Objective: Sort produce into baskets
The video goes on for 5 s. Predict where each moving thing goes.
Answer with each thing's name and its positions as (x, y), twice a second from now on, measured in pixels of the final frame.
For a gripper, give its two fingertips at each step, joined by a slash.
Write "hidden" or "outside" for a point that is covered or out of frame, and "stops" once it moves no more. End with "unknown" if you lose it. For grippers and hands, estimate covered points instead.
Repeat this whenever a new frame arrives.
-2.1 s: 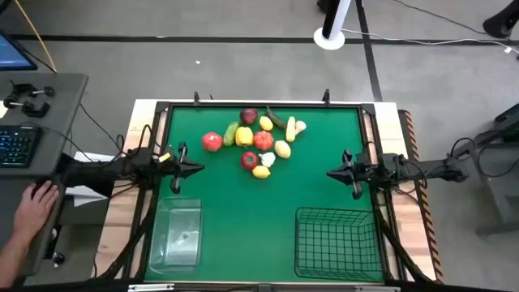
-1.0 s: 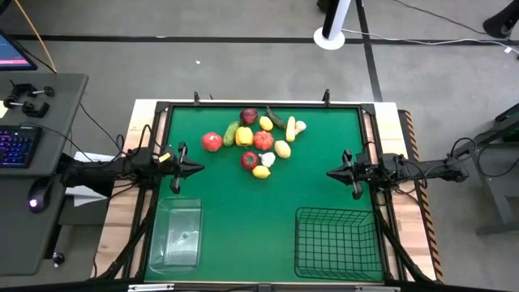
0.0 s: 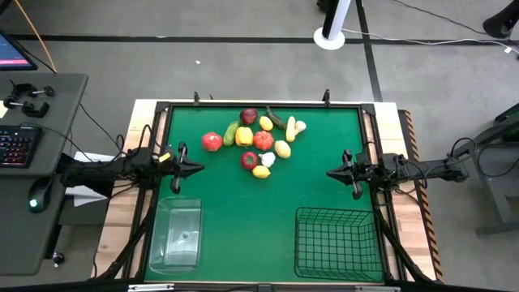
robot's right gripper: (327, 174)/(327, 174) (327, 174)/(327, 174) (327, 174)/(327, 174) (327, 174)/(327, 174) (327, 174)/(327, 174) (327, 174)/(327, 174) (346, 131)/(346, 131) (307, 130)/(313, 129) (284, 130)/(296, 131) (284, 137)/(293, 137) (306, 140)/(310, 138)

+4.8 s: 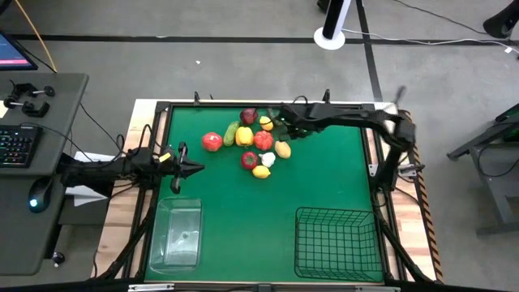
yellow corn cob: hidden (315, 176) (331, 247) (341, 237) (339, 233) stops
pale yellow mango: (282, 149) (282, 149) (282, 149) (282, 149) (282, 149) (280, 145) (269, 147) (230, 191) (190, 216) (184, 251) (185, 252)
robot's right gripper: (293, 135)/(297, 134) (325, 191)/(327, 188) (342, 255)/(347, 244) (306, 204)/(314, 193) (282, 152)/(293, 145) (274, 153)/(284, 146) (272, 138)/(279, 133) (226, 197)/(228, 190) (186, 225)/(189, 217) (178, 229)/(184, 215) (254, 185)/(263, 166)

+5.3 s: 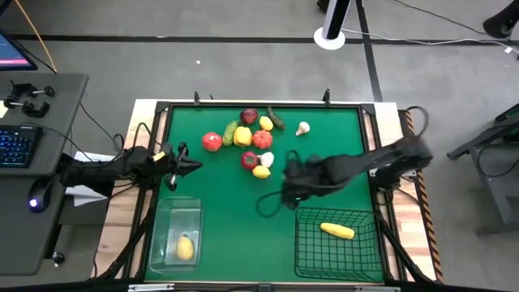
yellow lemon: (261, 172) (261, 172) (261, 172) hidden hidden (222, 181) (181, 216) (184, 218) (188, 222) (188, 220) (189, 218)
white garlic bulb: (266, 159) (266, 159) (266, 158) (267, 156) (267, 156) (267, 156) (267, 156) (267, 156) (269, 157) (276, 160) (282, 163)
dark red pomegranate: (249, 161) (249, 161) (249, 161) hidden hidden (234, 159) (238, 159) (246, 153) (251, 152) stops
robot's left gripper: (201, 165)/(201, 165) (217, 150)/(218, 154) (262, 170)/(262, 183) (262, 165)/(261, 177) (257, 164)/(256, 171) (222, 183)/(222, 190) (183, 213)/(185, 228) (192, 182)/(197, 197) (192, 157)/(199, 171) (193, 157)/(200, 171) (194, 148)/(202, 163)
robot's right gripper: (286, 189)/(298, 174) (293, 181)/(305, 170) (298, 169)/(306, 155) (306, 159)/(316, 148) (305, 156)/(316, 146) (304, 155)/(315, 145) (304, 156)/(314, 146) (280, 154)/(291, 149) (264, 154)/(279, 150) (264, 158)/(278, 152) (270, 154)/(277, 149)

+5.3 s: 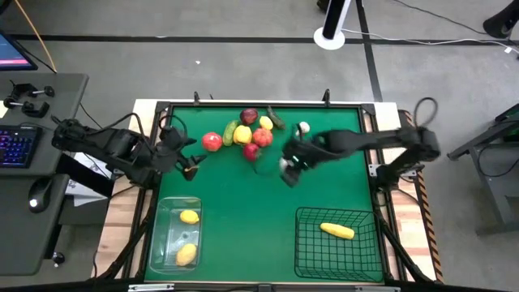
white garlic bulb: (286, 165) (300, 197) (313, 229) (319, 242) stops
robot's left gripper: (198, 141)/(208, 154) (218, 127)/(225, 142) (224, 128)/(231, 142) (204, 130)/(214, 139) (207, 134)/(216, 143) (210, 138)/(219, 146) (213, 140)/(216, 143) (213, 133)/(213, 133) (213, 131)/(216, 137) (206, 133)/(214, 144) (213, 133)/(222, 144)
robot's right gripper: (286, 172)/(292, 164) (321, 246)/(329, 237) (327, 251)/(337, 237) (312, 220)/(324, 207) (309, 214)/(320, 201) (308, 213)/(319, 200) (307, 211)/(319, 198) (307, 211)/(318, 198) (307, 211)/(318, 198) (305, 208)/(317, 197) (302, 204)/(315, 194)

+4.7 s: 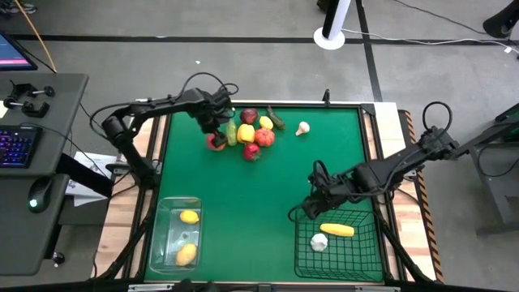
large bright red apple: (216, 142) (217, 143) (214, 142) (211, 142) (266, 164) (313, 182) (325, 187) (327, 188) (311, 184) (252, 174) (195, 211)
robot's left gripper: (212, 133)/(220, 144) (213, 135)/(222, 146) (212, 134)/(217, 141) (210, 135)/(215, 141) (198, 166)/(198, 166) (197, 163)/(199, 168) (199, 164)/(205, 178) (200, 161)/(206, 174) (204, 157)/(210, 170) (195, 108)/(197, 122) (192, 105)/(194, 120)
robot's right gripper: (302, 205)/(315, 194) (302, 204)/(315, 194) (302, 204)/(315, 193) (302, 205)/(315, 193) (300, 196)/(311, 183) (304, 185)/(318, 174) (317, 184)/(332, 177) (318, 189)/(334, 185) (305, 184)/(316, 180) (249, 172)/(255, 166) (190, 215)/(194, 205)

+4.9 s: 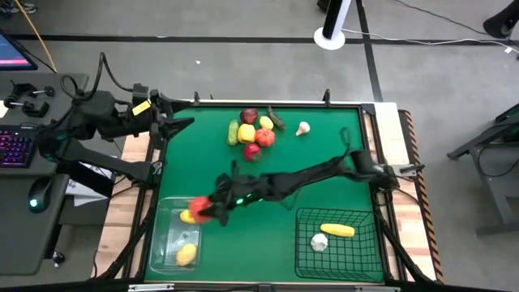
large bright red apple: (200, 209) (175, 219) (186, 230) (182, 230) (182, 230) (182, 230) (182, 230) (182, 230) (182, 230) (182, 231) (176, 238)
dark red pomegranate: (251, 152) (251, 152) (251, 152) hidden (251, 152) (251, 152) (246, 153) (241, 154) (180, 202) (175, 213) (185, 208)
robot's left gripper: (192, 104)/(194, 119) (193, 107)/(194, 122) (193, 106)/(194, 122) (192, 102)/(195, 117) (231, 118)/(241, 132) (245, 139)/(254, 151) (247, 148)/(254, 161) (238, 152)/(241, 165) (179, 206)/(181, 219) (170, 209)/(176, 225) (178, 206)/(185, 221)
robot's right gripper: (200, 211)/(204, 201) (174, 220)/(179, 212) (177, 227)/(182, 213) (215, 188)/(218, 171) (283, 166)/(289, 154) (305, 159)/(312, 152) (303, 154)/(311, 150) stops

